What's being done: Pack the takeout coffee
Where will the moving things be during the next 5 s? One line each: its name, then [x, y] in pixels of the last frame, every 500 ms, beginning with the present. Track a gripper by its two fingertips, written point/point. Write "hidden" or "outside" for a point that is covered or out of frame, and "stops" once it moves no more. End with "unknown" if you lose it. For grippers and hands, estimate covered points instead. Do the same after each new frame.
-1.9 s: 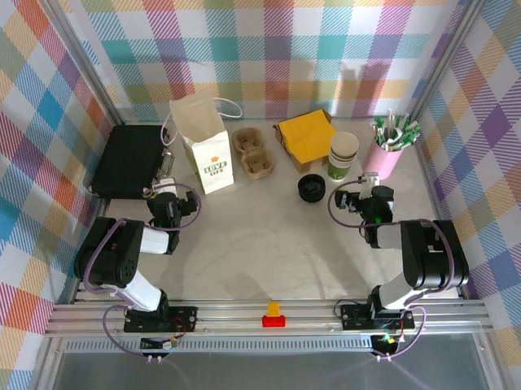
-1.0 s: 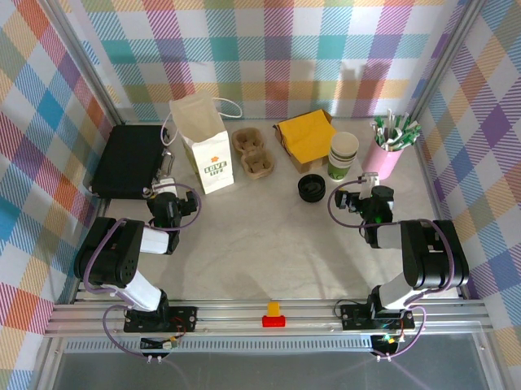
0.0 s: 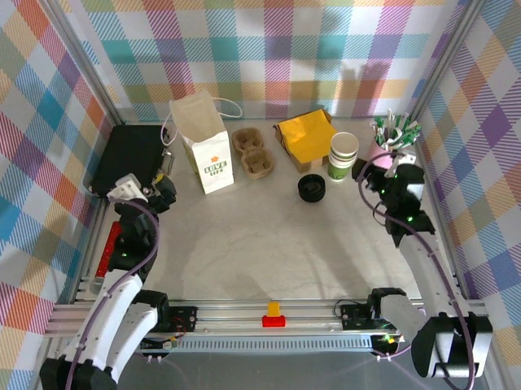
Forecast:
green paper cup: [343, 149] [343, 149] [343, 149] [343, 149] [343, 149] [343, 144] [341, 126] [294, 174] [274, 213] [268, 226] [267, 230]
robot's left gripper: [132, 192]/[160, 178] [150, 201]/[174, 184] [179, 197]/[199, 185] [181, 199]/[201, 188] [179, 200]/[200, 189] [179, 200]/[200, 189] [175, 197]/[196, 187] [171, 199]/[192, 189] [167, 204]/[189, 194] stops
robot's right gripper: [361, 161]/[389, 170] [350, 147]/[372, 163] [348, 138]/[366, 151] [349, 145]/[361, 152] [352, 148]/[357, 151] [357, 143]/[358, 143] [357, 126]/[358, 126] [313, 168]/[314, 168] [291, 207]/[291, 207] [281, 220]/[282, 220] [278, 224]/[286, 223]

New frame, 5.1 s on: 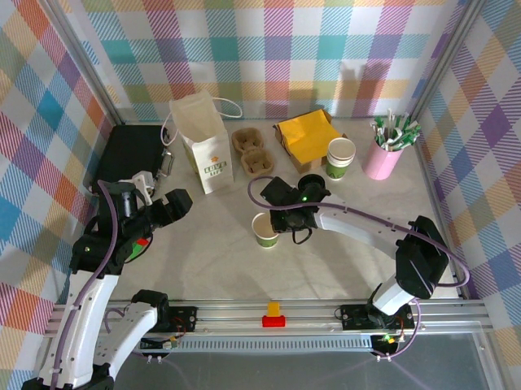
black plastic cup lid: [312, 187] hidden hidden [312, 187] [312, 187] [311, 187] [310, 187] [309, 185] [303, 182] [296, 182] [289, 188]
robot's left gripper: [166, 207]/[188, 196] [165, 207]/[187, 196] [165, 206]/[187, 196] [164, 207]/[186, 196] [164, 208]/[186, 197] [165, 209]/[187, 198] [165, 208]/[187, 198] [165, 208]/[188, 198] [173, 205]/[193, 197] [219, 194]/[239, 195] [246, 195]/[265, 191]
robot's right gripper: [278, 224]/[288, 222] [285, 197]/[298, 195] [318, 182]/[332, 185] [316, 186]/[329, 189] [317, 189]/[328, 192] [317, 188]/[326, 191] [319, 189]/[324, 191] [320, 189]/[323, 190] [320, 178]/[324, 179] [303, 189]/[306, 190] [291, 203]/[295, 203]

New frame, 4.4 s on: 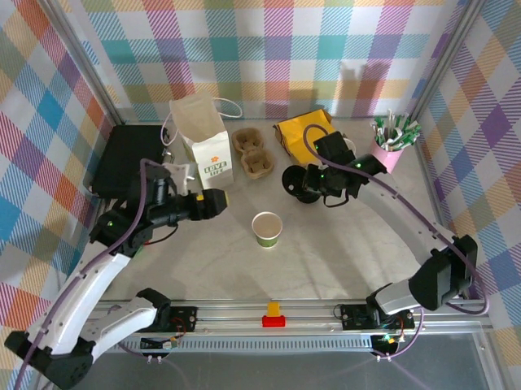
black plastic cup lid: [297, 180] [291, 187] [284, 193] [278, 200] [265, 200] [249, 209] [243, 215] stops
robot's left gripper: [206, 199]/[226, 197] [242, 195]/[261, 192] [258, 200]/[274, 195] [268, 200]/[271, 199] [256, 201]/[258, 200] [231, 212]/[234, 209] [230, 221]/[233, 218] stops
robot's right gripper: [308, 184]/[312, 185] [292, 202]/[296, 202] [290, 203]/[293, 204] [287, 201]/[296, 202] [293, 194]/[304, 185] [268, 223]/[270, 205] [259, 228]/[258, 212] [256, 227]/[254, 217] stops

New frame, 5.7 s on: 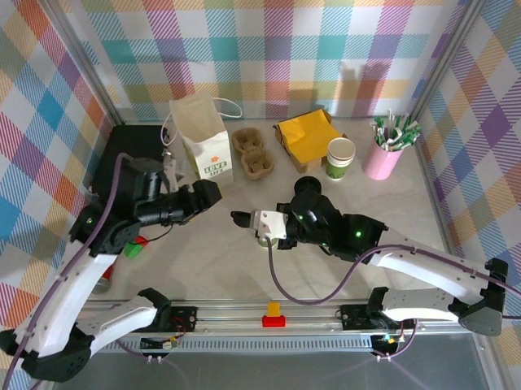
black plastic cup lid: [247, 219] [268, 206] [274, 217] [273, 223] [271, 224] [268, 223] stops
robot's left gripper: [205, 205]/[221, 194] [202, 205]/[218, 199] [218, 209]/[233, 206] [228, 209]/[243, 206] [229, 209]/[243, 206] [229, 209]/[243, 206] [228, 211]/[242, 208] [230, 215]/[249, 212] [243, 219]/[261, 217] [242, 219]/[260, 217] [240, 222]/[257, 220]
robot's right gripper: [260, 222]/[260, 221] [279, 209]/[280, 208] [286, 217]/[287, 217] [284, 220]/[285, 220] [281, 223]/[283, 224] [280, 224]/[284, 226] [278, 224]/[284, 228] [281, 224]/[290, 228] [280, 221]/[290, 224] [277, 221]/[287, 225] [273, 224]/[284, 227]

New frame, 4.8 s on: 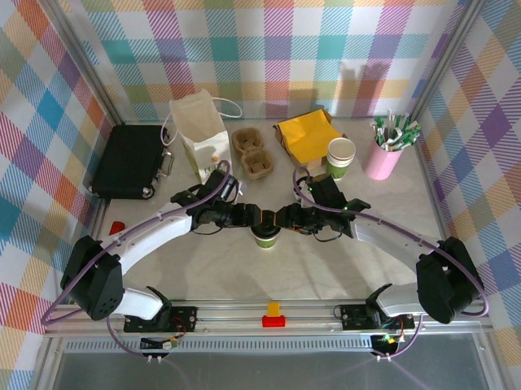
robot's left gripper: [241, 220]/[259, 219] [239, 223]/[257, 222] [237, 217]/[255, 215] [229, 213]/[247, 212] [225, 209]/[244, 208] [224, 211]/[243, 209] [233, 220]/[251, 218] [239, 225]/[255, 222] [241, 226]/[256, 224] stops
robot's right gripper: [274, 223]/[285, 226] [274, 224]/[285, 227] [268, 206]/[278, 208] [263, 207]/[273, 208] [262, 212]/[271, 213] [265, 213]/[275, 213] [273, 224]/[285, 226] [274, 225]/[286, 227] [275, 227]/[286, 229] [276, 226]/[287, 229] [279, 225]/[291, 227]

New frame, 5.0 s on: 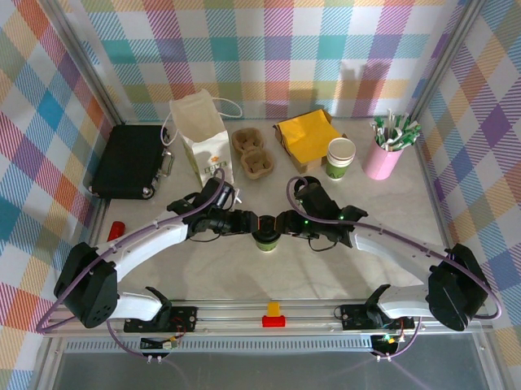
green paper cup: [267, 234] [267, 234] [267, 234] [267, 234] [267, 234] [267, 234] [267, 234] [298, 225] [327, 215] [351, 206] [375, 196]
black plastic cup lid: [267, 229] [267, 229] [267, 229] [267, 229] [267, 229] [267, 229] [267, 229] [299, 219] [329, 209] [353, 199] [378, 190]
robot's left gripper: [242, 227]/[256, 226] [226, 211]/[244, 209] [181, 209]/[203, 203] [177, 212]/[199, 207] stops
robot's right gripper: [279, 225]/[291, 227] [280, 220]/[298, 221] [260, 229]/[286, 223] [256, 229]/[282, 222] [255, 232]/[279, 224] [255, 231]/[278, 224] [256, 233]/[279, 225] [271, 226]/[293, 220] [324, 210]/[347, 209] [359, 194]/[382, 200] [375, 184]/[397, 191]

